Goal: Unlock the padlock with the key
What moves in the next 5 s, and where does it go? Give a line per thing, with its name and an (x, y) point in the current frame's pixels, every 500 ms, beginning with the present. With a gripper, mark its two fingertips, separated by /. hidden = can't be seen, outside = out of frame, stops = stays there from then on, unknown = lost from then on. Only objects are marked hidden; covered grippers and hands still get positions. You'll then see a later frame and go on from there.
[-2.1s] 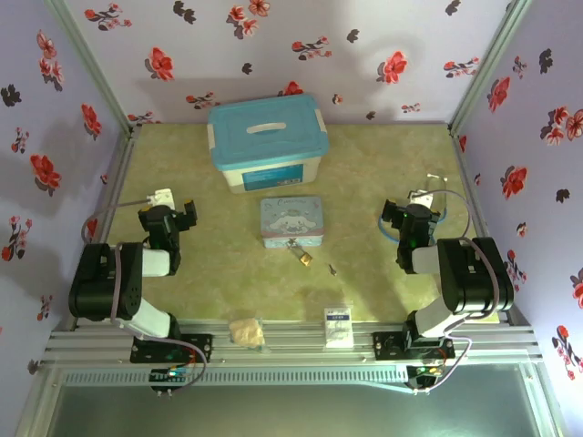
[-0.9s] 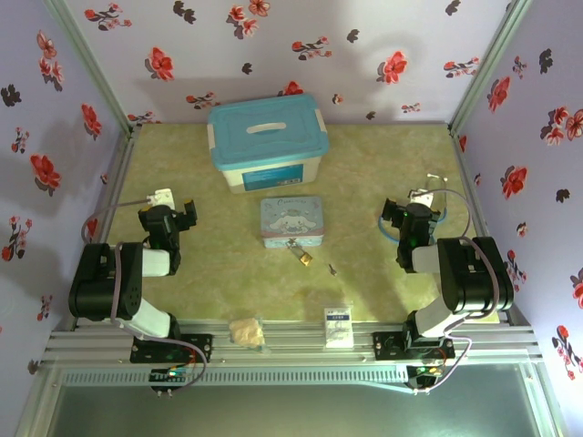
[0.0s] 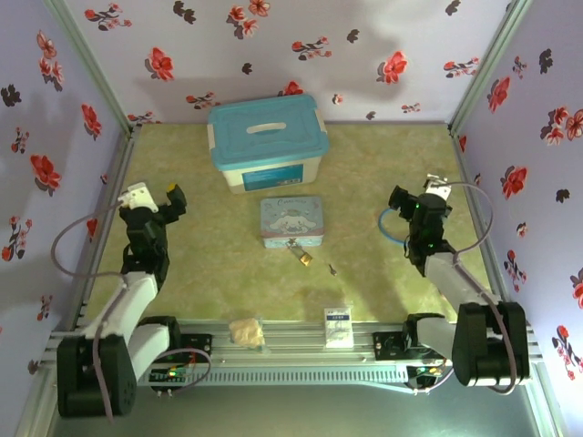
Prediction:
small metal key: (332, 269) (332, 269) (332, 269) hidden hidden hidden hidden (316, 267) (310, 269) hidden hidden
robot's left gripper: (138, 197)/(171, 186) (190, 217)/(210, 204) (246, 250)/(268, 244) (267, 250)/(291, 247) (266, 248)/(289, 245) (261, 251)/(285, 247) (261, 250)/(284, 245) (288, 252)/(304, 245) (302, 250)/(314, 243) (308, 259)/(311, 258) (279, 275)/(281, 274)
robot's right gripper: (404, 189)/(434, 201) (355, 222)/(382, 231) (334, 268)/(352, 268) (334, 273)/(346, 272) (336, 272)/(344, 271) (336, 271)/(338, 270) (331, 271)/(331, 271) (320, 268)/(320, 268) (308, 275)/(308, 275) (306, 272)/(307, 272) (310, 277)/(310, 277)

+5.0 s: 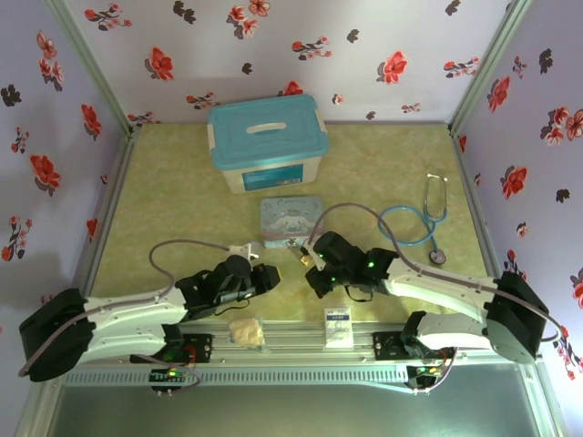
robot's left gripper: (279, 274)/(281, 274) (262, 276)/(265, 275) (263, 277)/(266, 276) (264, 275)/(268, 274) (265, 275)/(269, 273) (266, 275)/(271, 274) (274, 271)/(278, 269) (270, 258)/(274, 257) (281, 258)/(288, 257) (292, 250)/(298, 250) (292, 251)/(295, 252)
robot's right gripper: (310, 277)/(310, 277) (320, 287)/(320, 287) (325, 290)/(329, 287) (317, 276)/(332, 272) (320, 287)/(333, 286) (321, 285)/(328, 284) (323, 284)/(327, 284) (328, 275)/(328, 275) (312, 277)/(313, 277) (298, 271)/(298, 270) (301, 264)/(301, 264)

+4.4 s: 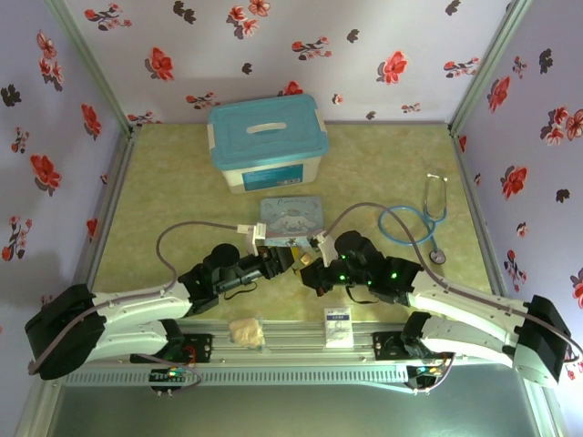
small metal key: (295, 271) (295, 268) (294, 265) (293, 260) (289, 251) (284, 242) (280, 235) (279, 236) (295, 240) (320, 242) (332, 251)
robot's left gripper: (292, 249)/(298, 250) (292, 252)/(295, 252) (295, 251)/(296, 251) (295, 250)/(295, 250) (282, 230)/(282, 230) (280, 227)/(280, 227) (279, 226)/(279, 226) (277, 227)/(277, 227) (260, 235)/(271, 229) (274, 253)/(292, 249) (290, 258)/(308, 255)
robot's right gripper: (299, 273)/(299, 273) (300, 264)/(300, 264) (300, 264)/(300, 264) (296, 261)/(305, 256) (291, 242)/(297, 240) (288, 239)/(290, 238) (285, 236)/(285, 236) (284, 237)/(284, 237) (292, 242)/(292, 242) (326, 245)/(326, 245) (339, 254)/(339, 254)

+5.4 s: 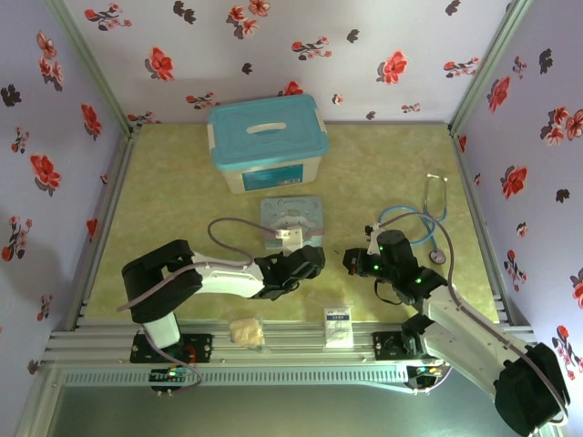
small metal key: (337, 252) (339, 257) (339, 257) (338, 257) (335, 261) (332, 264) (328, 263) (324, 259) (320, 255) stops
robot's left gripper: (301, 253)/(318, 251) (296, 255)/(313, 254) (292, 259)/(311, 257) (298, 253)/(312, 251) (302, 255)/(307, 254) (304, 258)/(307, 257) (309, 253)/(311, 251) (313, 246)/(314, 244) stops
robot's right gripper: (344, 255)/(344, 255) (345, 259)/(345, 259) (345, 260)/(345, 260) (345, 259)/(345, 259) (345, 260)/(346, 260) (338, 265)/(338, 265) (334, 267)/(334, 267) (325, 261)/(325, 261) (322, 256)/(322, 256) stops

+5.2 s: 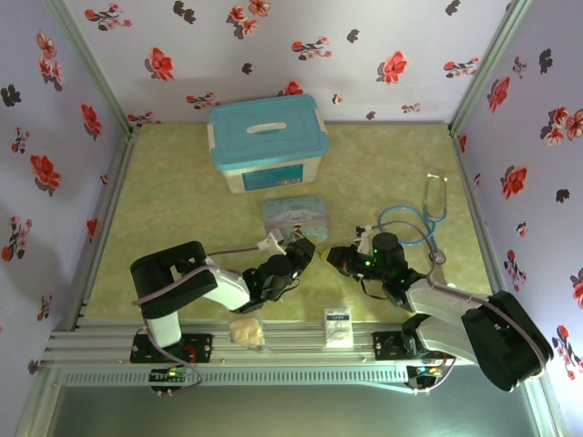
small metal key: (319, 253) (318, 252) (318, 252) (319, 250) (318, 247) (316, 244) (314, 242) (315, 241) (315, 239) (319, 239) (324, 245)
robot's right gripper: (324, 255)/(324, 255) (324, 254)/(324, 254) (323, 253)/(323, 253) (323, 252)/(323, 253) (322, 248)/(322, 248) (318, 246)/(318, 246) (318, 245)/(318, 245) (314, 239)/(314, 239) (316, 240)/(316, 240) (319, 239)/(321, 242) (325, 246)/(329, 249)

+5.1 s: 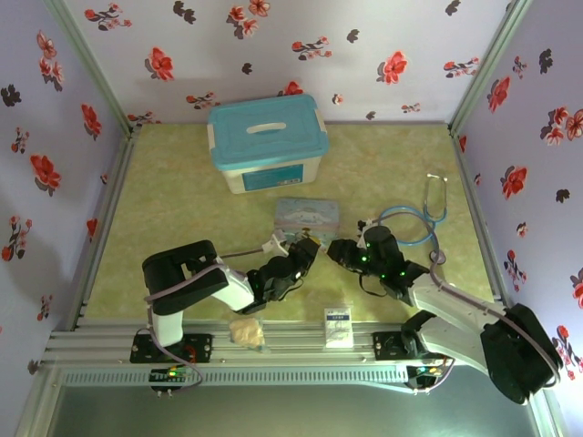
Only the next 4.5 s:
brass padlock: (312, 237) (309, 242) (308, 246) (308, 247) (308, 247) (307, 247) (306, 248) (306, 249) stops
small metal key: (325, 246) (325, 261) (321, 269) (315, 268) hidden hidden hidden (313, 258) stops
robot's left gripper: (318, 243)/(319, 241) (316, 248)/(317, 246) (313, 251)/(314, 249) stops
robot's right gripper: (328, 247)/(333, 250) (325, 258)/(336, 254) (323, 269)/(332, 260) (320, 266)/(328, 258) (316, 263)/(323, 255) (316, 259)/(320, 255) (316, 257)/(316, 257) (315, 260)/(315, 260) (315, 260)/(316, 260) (329, 249)/(334, 248)

